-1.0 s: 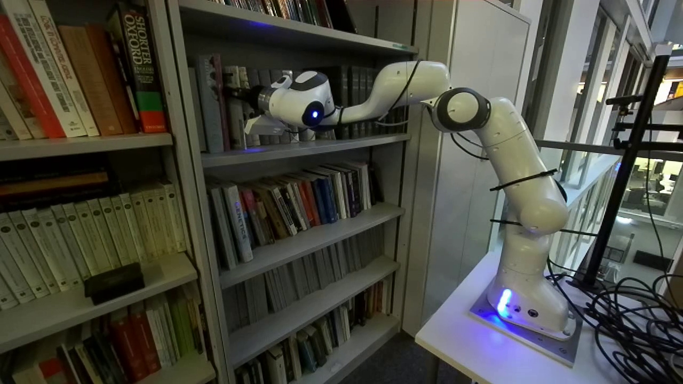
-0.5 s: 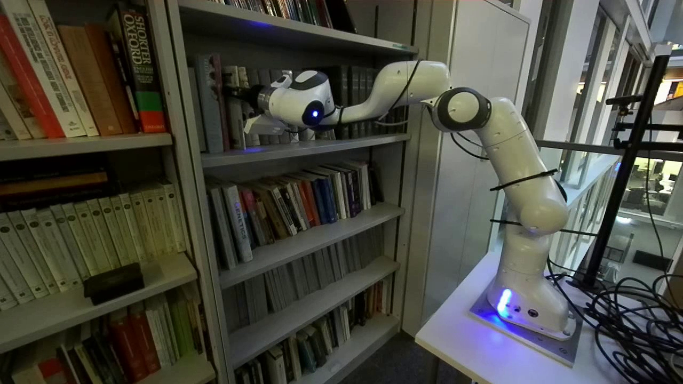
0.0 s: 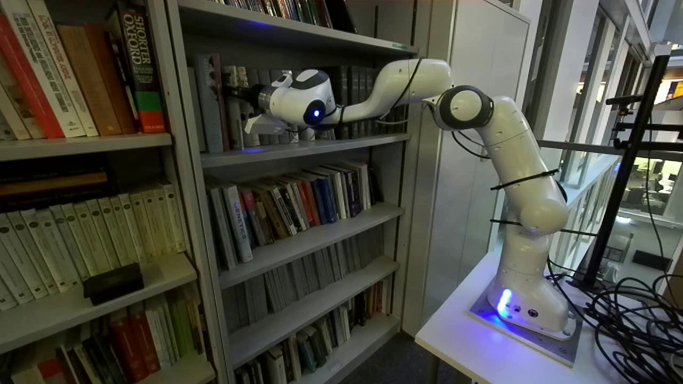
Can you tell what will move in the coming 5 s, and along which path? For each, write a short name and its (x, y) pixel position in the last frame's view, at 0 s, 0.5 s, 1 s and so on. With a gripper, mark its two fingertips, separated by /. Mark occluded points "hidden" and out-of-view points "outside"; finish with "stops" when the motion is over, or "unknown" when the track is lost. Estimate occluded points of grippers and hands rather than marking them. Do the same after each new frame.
gripper: (245, 91)/(222, 87) (247, 91)/(223, 87) (236, 94)/(211, 91) (230, 99)/(204, 96) (241, 87)/(215, 84) (253, 85)/(228, 83) (262, 86)/(238, 85) (268, 84)/(244, 83) (272, 82)/(249, 80) stops

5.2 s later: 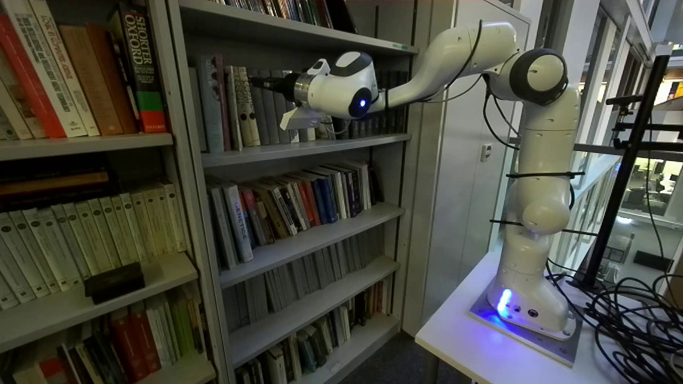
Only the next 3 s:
gripper: (274, 81)/(250, 79) (274, 82)/(250, 79) (274, 81)/(250, 79) (273, 80)/(249, 77) (273, 77)/(249, 74) (274, 70)/(250, 66) (273, 56)/(248, 52)

